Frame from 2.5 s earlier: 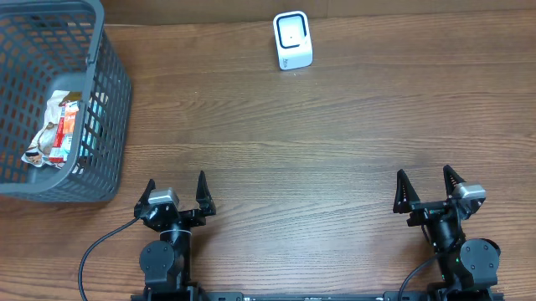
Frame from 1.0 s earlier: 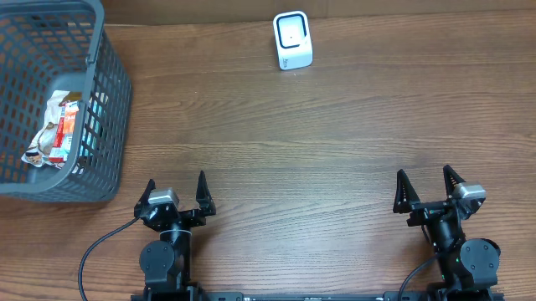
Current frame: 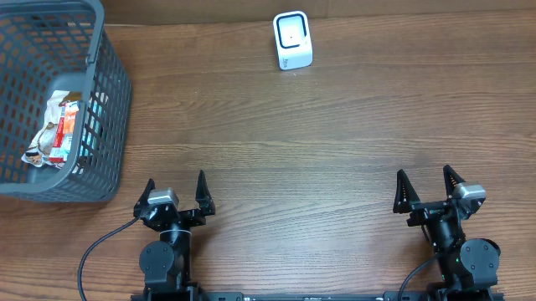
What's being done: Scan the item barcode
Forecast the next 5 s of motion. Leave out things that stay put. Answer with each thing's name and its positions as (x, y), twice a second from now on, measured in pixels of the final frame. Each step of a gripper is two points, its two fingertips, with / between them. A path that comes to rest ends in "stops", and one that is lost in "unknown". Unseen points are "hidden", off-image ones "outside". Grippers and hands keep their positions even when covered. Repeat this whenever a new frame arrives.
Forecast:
robot's left gripper: (156, 180)/(199, 174) (134, 184)/(184, 177) (137, 167)/(191, 164) (119, 95)/(175, 92) (46, 74)/(104, 61) (4, 105)/(58, 87) (21, 115)/(68, 104) (59, 120)/(96, 114) (75, 130)/(109, 123) (75, 132)/(108, 125) (77, 133)/(107, 128)

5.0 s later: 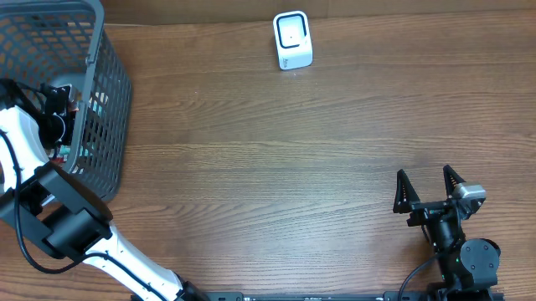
teal and orange tissue pack: (78, 131) (78, 131) (76, 128) (58, 111) (30, 78) (84, 80) (229, 119) (297, 159) (309, 169) stops
robot's left gripper: (77, 133)/(107, 127) (75, 137)/(105, 130) (84, 138)/(104, 133) (63, 122)/(83, 115) outside/(27, 67) (99, 79)/(127, 73) (235, 119)/(259, 122) (290, 170)/(310, 176) (290, 172)/(327, 182) (299, 159)/(338, 170) (277, 128)/(319, 133)

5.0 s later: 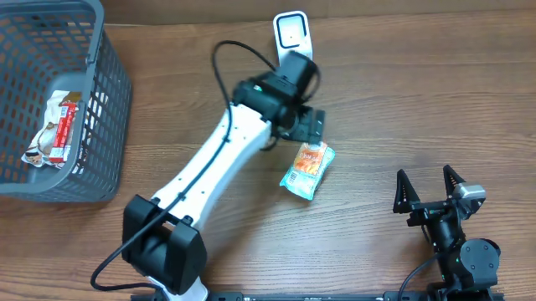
teal and orange tissue pack: (307, 168) (307, 168) (307, 168) (314, 168) (325, 168) stops
robot's left gripper: (273, 126)/(316, 131) (245, 135)/(256, 134) (272, 172)/(272, 172) (292, 182)/(294, 182) (307, 185)/(307, 185) (289, 186)/(289, 186) (199, 127)/(224, 122) (146, 125)/(189, 108) stops

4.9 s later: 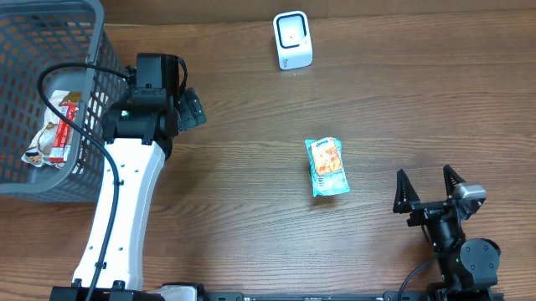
cream printed snack pouch: (64, 131) (64, 131) (64, 131) (64, 131) (64, 131) (64, 131) (64, 131) (59, 120) (44, 91) (67, 77) (148, 84)
slim red packet: (62, 132) (62, 132) (62, 132) (62, 132) (62, 132) (62, 132) hidden (58, 122) (44, 96) (67, 84) (147, 93)
robot's left gripper: (145, 125)/(188, 108) (145, 125)/(188, 108) (149, 80)/(188, 73) outside/(40, 36) outside/(44, 94) (51, 140)/(90, 135) (56, 138)/(93, 137) (72, 134)/(74, 134) (67, 123)/(69, 122) (19, 38)/(21, 38) (130, 69)/(132, 68)

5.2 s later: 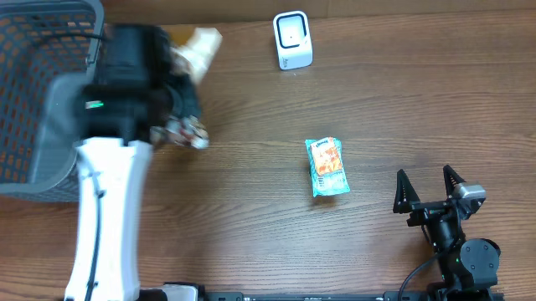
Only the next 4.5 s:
cream printed snack pouch: (180, 86) (245, 161) (243, 169) stops
slim red packet: (178, 97) (237, 169) (236, 176) (234, 176) (231, 175) (229, 175) stops
robot's left gripper: (185, 98)/(187, 98) (245, 167)/(246, 167) (235, 173)/(259, 171) (229, 180)/(248, 179) (216, 182)/(235, 182) (214, 184)/(236, 186) (219, 194)/(234, 194) (220, 187)/(236, 187) (229, 151)/(254, 149) (254, 158)/(280, 155)

